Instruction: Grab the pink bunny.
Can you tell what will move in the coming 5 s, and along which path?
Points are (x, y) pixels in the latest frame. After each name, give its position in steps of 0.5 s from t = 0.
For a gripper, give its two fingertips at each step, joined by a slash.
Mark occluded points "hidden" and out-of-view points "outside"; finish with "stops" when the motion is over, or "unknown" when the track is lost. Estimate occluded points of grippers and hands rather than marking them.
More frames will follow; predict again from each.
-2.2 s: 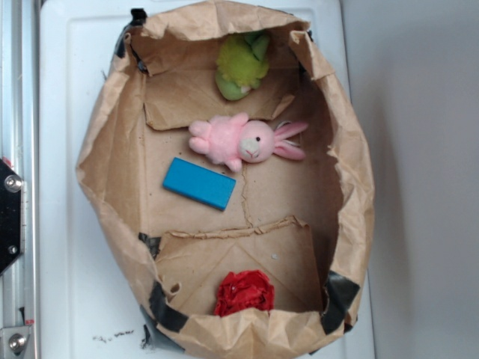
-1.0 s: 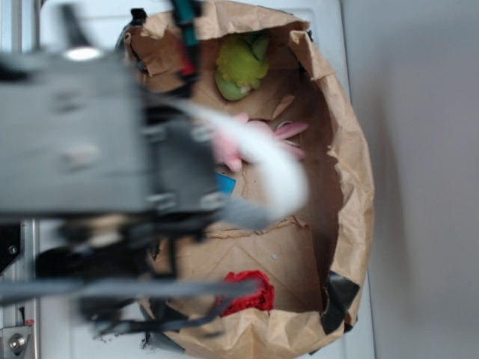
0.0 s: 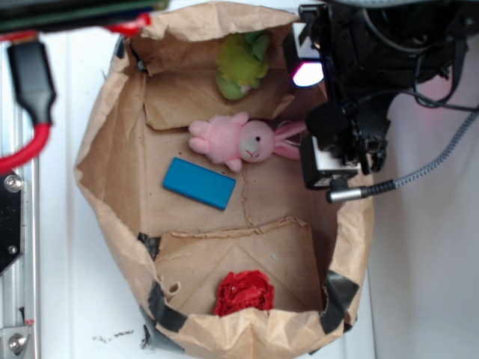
black robot gripper: (301, 73)/(313, 153) (282, 85)/(289, 165) (252, 109)/(254, 188) (241, 128)/(239, 205) (281, 130)/(280, 200) (304, 130)/(304, 195) (287, 126)/(283, 188) (277, 120)/(269, 182) (264, 121)/(257, 181) (252, 122)/(245, 180) (239, 123)/(234, 179)

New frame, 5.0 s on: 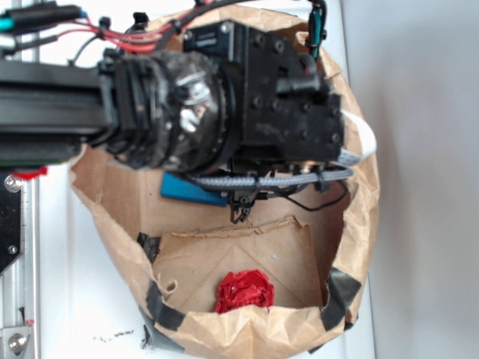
black robot gripper: (239, 123)/(234, 179) (247, 119)/(238, 178) (254, 114)/(242, 177) (261, 109)/(246, 176) (251, 113)/(236, 177) (237, 119)/(222, 177) (228, 122)/(213, 178) (227, 121)/(211, 178) (226, 123)/(209, 178) (223, 128)/(209, 176) (220, 136)/(210, 168)

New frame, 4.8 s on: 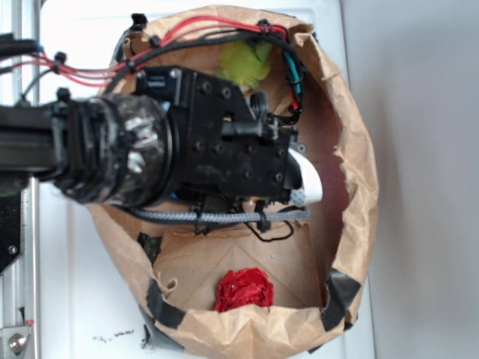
black robot gripper: (222, 137)/(211, 168) (219, 135)/(209, 168) (222, 133)/(212, 168) (233, 131)/(224, 170) (247, 134)/(239, 192) (248, 135)/(248, 203) (254, 131)/(259, 196) (254, 133)/(256, 195) (255, 134)/(256, 194) (256, 136)/(256, 194) (258, 140)/(258, 189)

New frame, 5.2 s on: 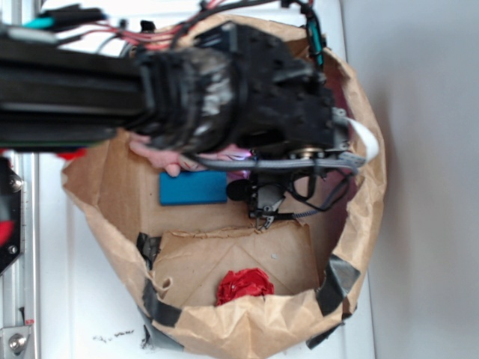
pink plush bunny: (183, 149) (172, 142) (177, 141) (177, 141) (178, 142) (179, 142) (180, 142) (184, 142) (188, 143) (190, 143) (174, 146)
blue rectangular block: (193, 188) (170, 183) (175, 181) (175, 181) (177, 182) (185, 183) (193, 182) (200, 182) (207, 183) (211, 184) (210, 190)
black robot gripper: (258, 142)/(258, 187) (196, 129)/(192, 186) (178, 107)/(171, 178) (152, 112)/(146, 180) (156, 116)/(135, 183) (165, 116)/(138, 183) (171, 119)/(144, 183) (180, 122)/(153, 183) (186, 127)/(161, 181) (186, 131)/(166, 178) (164, 137)/(151, 177)

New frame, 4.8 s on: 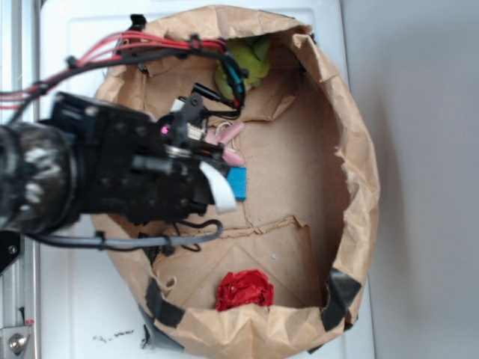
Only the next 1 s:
pink plush bunny: (189, 142) (153, 151) (187, 166)
blue rectangular block: (213, 184) (206, 200) (205, 203)
black robot gripper: (180, 133)/(165, 172) (141, 144)/(131, 184) (174, 153)/(165, 198)

